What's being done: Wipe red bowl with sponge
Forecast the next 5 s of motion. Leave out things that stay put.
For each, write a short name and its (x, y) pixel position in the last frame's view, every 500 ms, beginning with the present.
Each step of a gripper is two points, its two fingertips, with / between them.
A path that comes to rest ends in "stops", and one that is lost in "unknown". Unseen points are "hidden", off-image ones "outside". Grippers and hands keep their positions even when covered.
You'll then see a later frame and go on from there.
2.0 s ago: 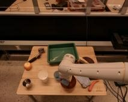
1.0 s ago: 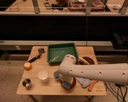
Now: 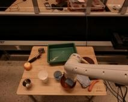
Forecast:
blue sponge: (70, 82) (66, 80) (64, 82) (65, 82) (67, 81) (68, 80) (64, 80) (65, 85) (68, 85) (71, 84) (66, 81)
blue cup: (58, 76) (58, 76) hidden hidden hidden (60, 74) stops
robot's right gripper: (68, 78)/(68, 77) (64, 76)/(63, 76) (61, 77)/(60, 77) (66, 79)/(65, 79) (70, 79)/(69, 78) (66, 76)/(65, 76) (62, 76)/(61, 76) (62, 81)/(62, 81) (68, 81)/(67, 81) (69, 80)/(68, 79) (65, 77)/(64, 76)

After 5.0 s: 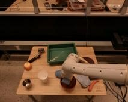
blue sponge: (66, 81) (64, 82) (67, 83) (71, 84) (67, 83) (63, 82) (64, 86) (69, 88) (70, 84) (66, 82) (62, 81)
robot's right gripper: (65, 77)/(64, 76) (62, 78)/(61, 78) (64, 82)/(63, 81) (70, 81)/(69, 81) (65, 78)/(64, 78) (61, 77)/(60, 77) (62, 81)/(61, 81) (67, 84)/(66, 84) (69, 80)/(68, 80) (64, 77)/(63, 77) (60, 77)/(59, 77)

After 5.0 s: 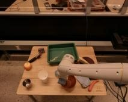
blue sponge: (62, 81) (65, 83) (69, 83) (65, 80) (66, 81) (68, 83) (71, 84) (66, 82) (61, 81) (65, 87) (71, 85)
robot's right gripper: (60, 77)/(59, 77) (63, 79)/(62, 79) (68, 79)/(67, 79) (64, 76)/(63, 76) (60, 77)/(59, 77) (64, 82)/(63, 81) (69, 79)/(68, 79) (65, 77)/(64, 77) (59, 77)/(59, 77) (63, 83)/(62, 82) (69, 81)/(68, 81)

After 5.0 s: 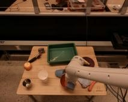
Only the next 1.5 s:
blue sponge: (71, 85) (66, 81) (63, 80) (64, 82)
robot's right gripper: (69, 81)/(68, 81) (65, 77)/(64, 76) (60, 75)/(59, 75) (61, 80)/(60, 80)

